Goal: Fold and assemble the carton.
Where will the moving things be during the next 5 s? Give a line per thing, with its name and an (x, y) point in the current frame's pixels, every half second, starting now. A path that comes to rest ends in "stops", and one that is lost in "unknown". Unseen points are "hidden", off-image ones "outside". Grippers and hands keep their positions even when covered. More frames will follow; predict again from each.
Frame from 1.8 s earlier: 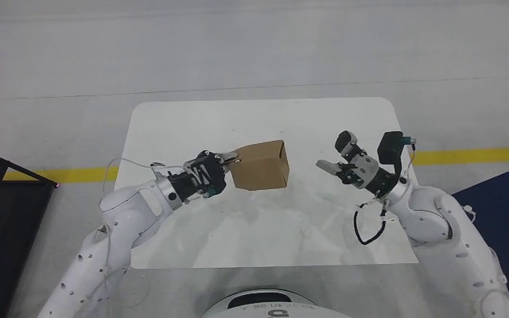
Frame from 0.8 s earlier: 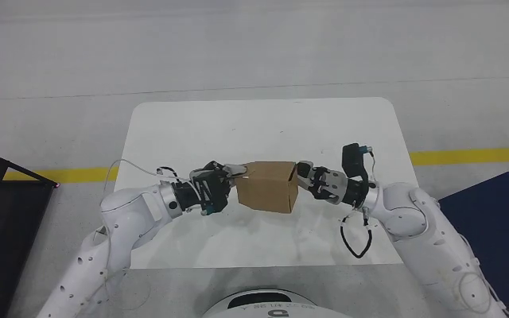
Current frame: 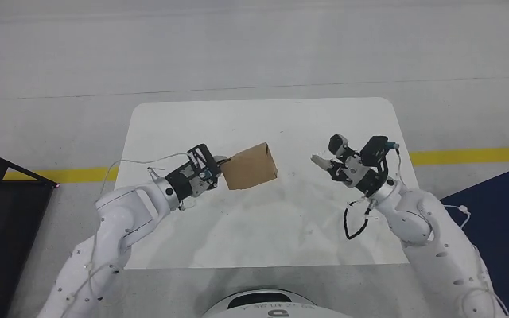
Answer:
brown cardboard carton: (249, 167) (251, 176) (259, 176) (254, 188) (248, 183) (251, 185) stops
robot's left gripper: (222, 163) (224, 171) (232, 182) (229, 200) (230, 201) (237, 205) (244, 201) (244, 185) (223, 175) (226, 179) (228, 178)
robot's right gripper: (325, 151) (336, 157) stops

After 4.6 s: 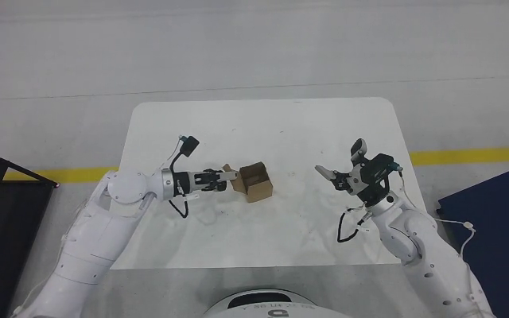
brown cardboard carton: (254, 182) (255, 185) (256, 187) (256, 193) stops
robot's left gripper: (227, 178) (228, 178) (228, 182) (229, 190) (227, 190) (228, 191) (227, 191) (227, 191) (226, 191) (226, 190) (202, 183)
robot's right gripper: (336, 157) (336, 157) (330, 161) (298, 191) (283, 187) (279, 183) (280, 176) (289, 154) (278, 166) (279, 164) (298, 159)

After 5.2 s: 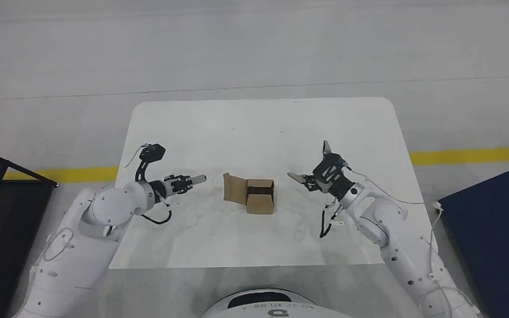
brown cardboard carton: (255, 195) (255, 195) (255, 195) (257, 195) (258, 195) (259, 196) (259, 192) (259, 189) (259, 187) stops
robot's left gripper: (188, 182) (184, 179) (201, 179) (218, 181) (219, 182) (229, 183) (233, 181) (230, 176) (218, 168) (222, 167) (228, 163)
robot's right gripper: (306, 161) (307, 171) (300, 173) (297, 174) (297, 174) (287, 177) (284, 177) (289, 171) (287, 156) (270, 160) (288, 153)

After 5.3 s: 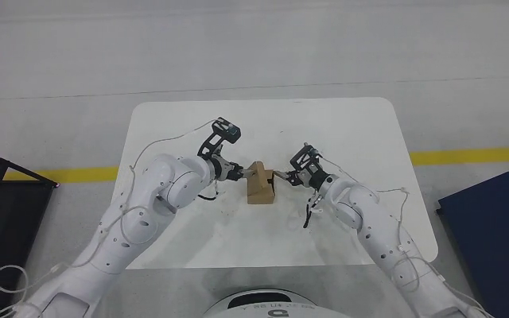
brown cardboard carton: (261, 184) (259, 187) (257, 189) (255, 189) (253, 190) (251, 191) stops
robot's left gripper: (234, 162) (236, 166) (235, 168) (234, 168) (233, 168) (228, 172) (228, 173) (227, 175) (228, 175) (227, 175) (215, 167)
robot's right gripper: (290, 161) (282, 162) (286, 167) (283, 176) (281, 176) (279, 177) (276, 178) (281, 173) (274, 165) (274, 166) (277, 161)

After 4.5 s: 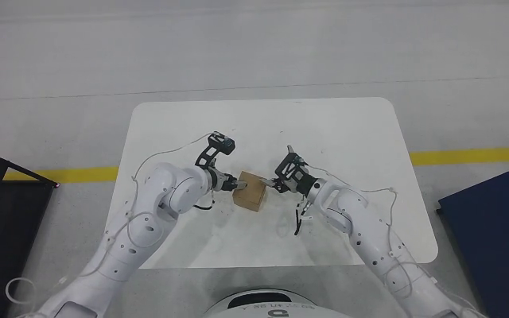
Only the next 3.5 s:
brown cardboard carton: (250, 191) (249, 190) (249, 190) (258, 196) (259, 196) (251, 197) (247, 198) (247, 198)
robot's left gripper: (227, 175) (215, 167) (209, 173) (226, 189) (218, 187) (199, 185) (172, 170) (165, 167)
robot's right gripper: (274, 166) (277, 161) (288, 169) (293, 166) (291, 175) (282, 177) (349, 160) (354, 160)

